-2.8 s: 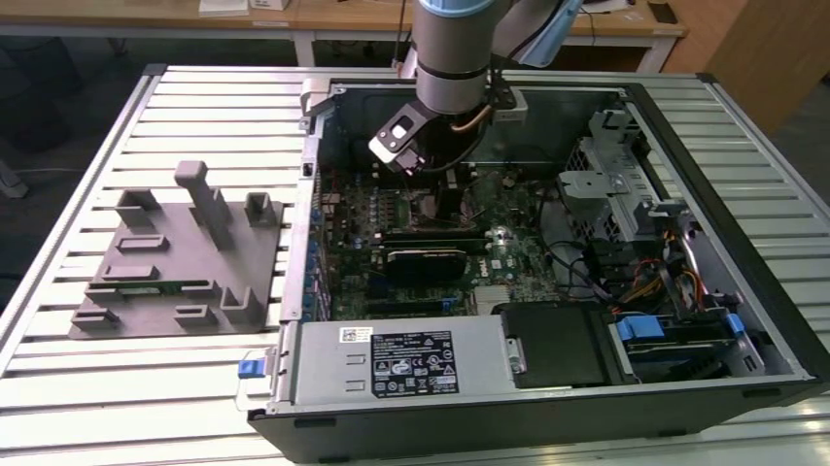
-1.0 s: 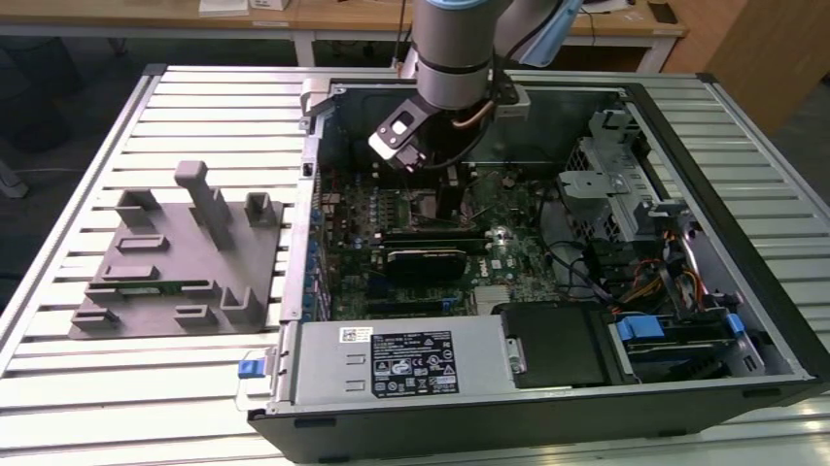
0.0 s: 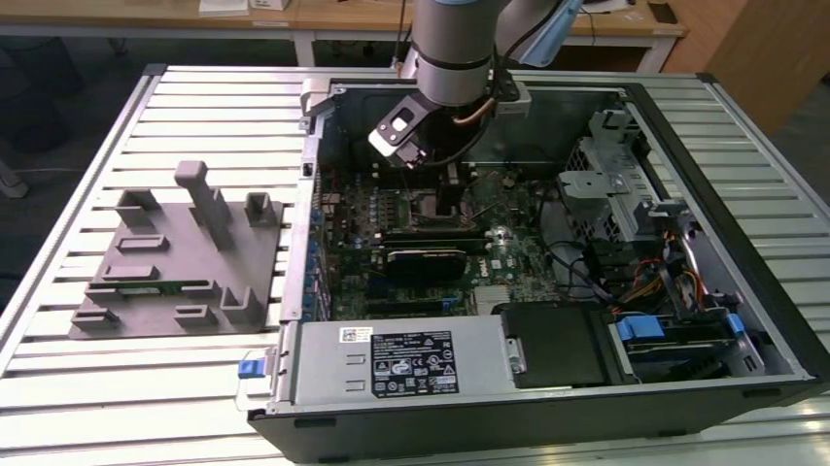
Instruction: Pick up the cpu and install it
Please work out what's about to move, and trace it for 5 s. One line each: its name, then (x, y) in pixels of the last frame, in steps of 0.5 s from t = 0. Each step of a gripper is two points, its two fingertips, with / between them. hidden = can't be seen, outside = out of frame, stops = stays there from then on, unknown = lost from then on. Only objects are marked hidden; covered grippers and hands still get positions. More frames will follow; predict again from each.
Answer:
gripper: (443, 214)/(439, 189) (442, 210)/(440, 195) (441, 205)/(441, 200) (441, 202)/(441, 202) stops

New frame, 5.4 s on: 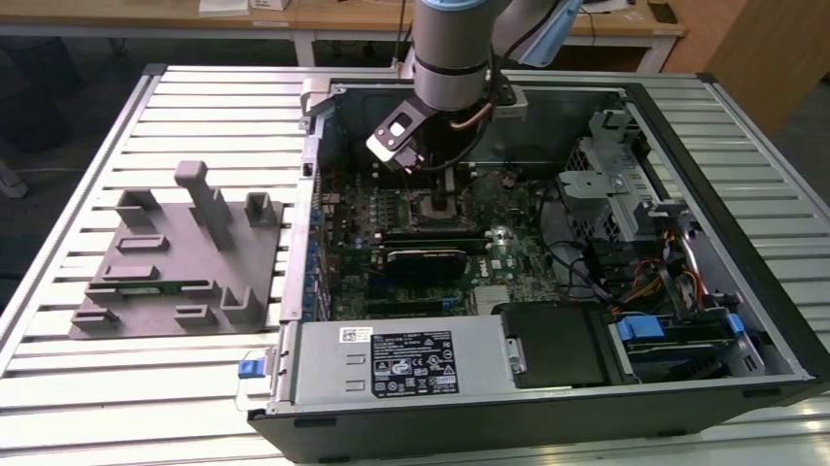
gripper: (439, 206)/(439, 205) (439, 200)/(439, 200) (440, 194)/(440, 193) (441, 187)/(441, 187) (442, 180)/(442, 180) (443, 176)/(443, 176) stops

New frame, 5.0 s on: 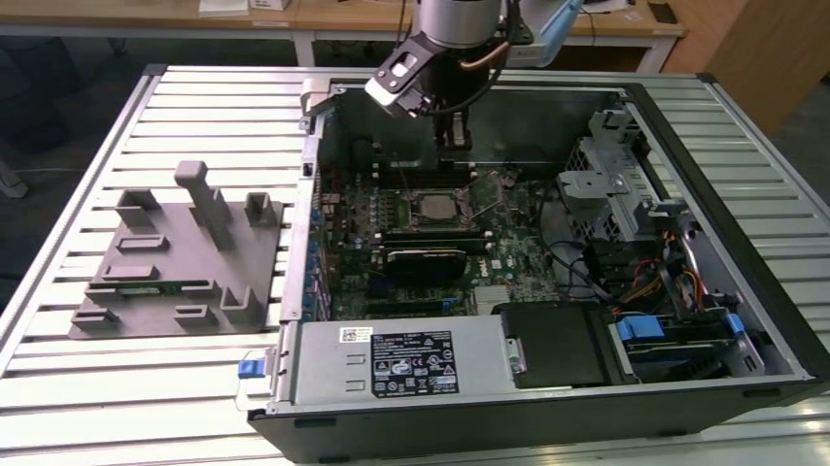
gripper: (445, 170)/(445, 170) (450, 170)/(450, 170) (456, 170)/(456, 170) (463, 170)/(463, 170) (470, 170)/(470, 169) (478, 170)/(478, 169) (486, 170)/(486, 169) (497, 170)/(497, 169) (506, 169)/(506, 169) (510, 170)/(510, 170) (513, 174)/(512, 173)

